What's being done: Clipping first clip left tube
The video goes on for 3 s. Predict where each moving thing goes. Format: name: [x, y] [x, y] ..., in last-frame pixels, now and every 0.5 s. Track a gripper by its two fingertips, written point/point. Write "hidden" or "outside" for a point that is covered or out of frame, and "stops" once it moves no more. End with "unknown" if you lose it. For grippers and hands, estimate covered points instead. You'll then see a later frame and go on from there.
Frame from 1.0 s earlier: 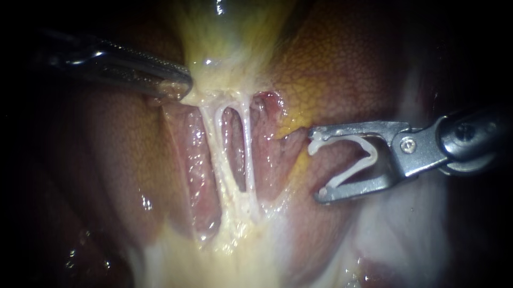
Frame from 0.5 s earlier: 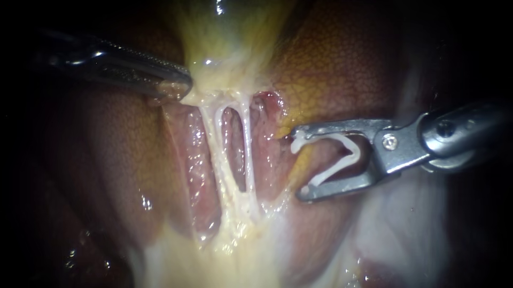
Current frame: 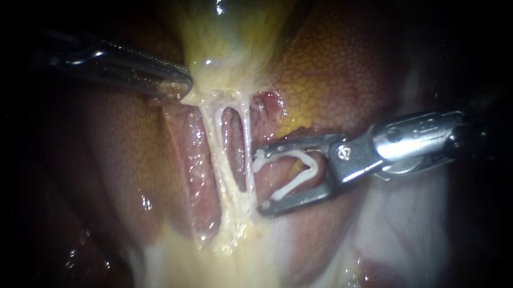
white surgical clip: [286, 174] [272, 179] [258, 184] [244, 189] [238, 205] [231, 215] [225, 214]
right gripper: [256, 152]/[260, 210] [242, 159]/[248, 215] [227, 165]/[237, 220] [213, 172]/[226, 225] [202, 192]/[219, 244] [193, 208]/[209, 250] [189, 215]/[200, 241]

